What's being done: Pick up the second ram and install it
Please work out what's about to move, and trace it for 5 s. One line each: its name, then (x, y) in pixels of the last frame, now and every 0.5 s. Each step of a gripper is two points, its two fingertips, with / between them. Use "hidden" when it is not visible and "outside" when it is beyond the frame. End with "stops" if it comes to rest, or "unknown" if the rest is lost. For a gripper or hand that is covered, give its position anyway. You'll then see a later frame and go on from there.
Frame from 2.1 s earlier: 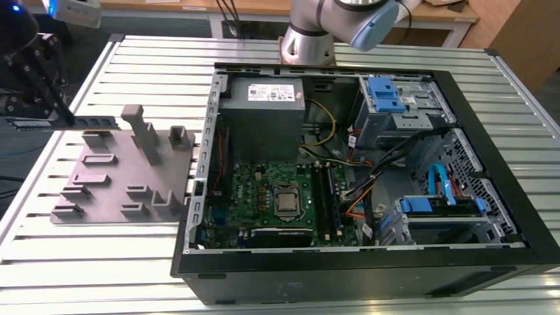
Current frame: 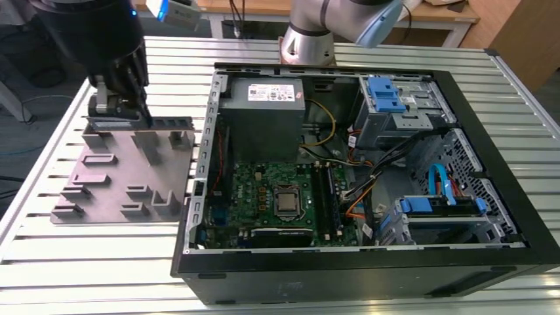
blue RAM stick: (140, 124) (156, 124) (173, 124) (189, 124) (206, 124) (223, 125) (241, 125) (259, 125) (276, 125) (291, 126) (303, 126)
gripper: (143, 124)/(142, 127) (160, 125)/(160, 127) (177, 125)/(177, 127) (194, 125)/(194, 127) (211, 125)/(211, 128) (228, 126)/(228, 128) (244, 126)/(244, 128) (261, 126)/(261, 129) (277, 127)/(277, 129) (292, 127)/(292, 129) (306, 127)/(307, 129)

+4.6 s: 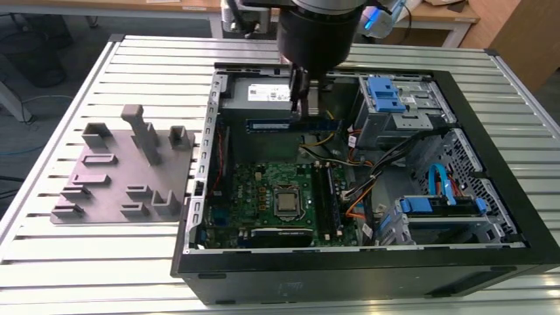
blue RAM stick: (294, 126) (305, 126) (317, 126) (328, 127) (339, 127) (342, 132) (339, 141) (336, 150) (333, 158) (332, 164) (330, 168)
gripper: (294, 127)/(295, 129) (310, 127)/(310, 129) (325, 127)/(325, 130) (339, 128)/(340, 130) (344, 128)/(344, 130) (344, 128)/(344, 130) (344, 138)/(344, 141) (342, 152)/(343, 155) (336, 159)/(336, 161) (332, 164)/(333, 167) (331, 168)/(331, 171)

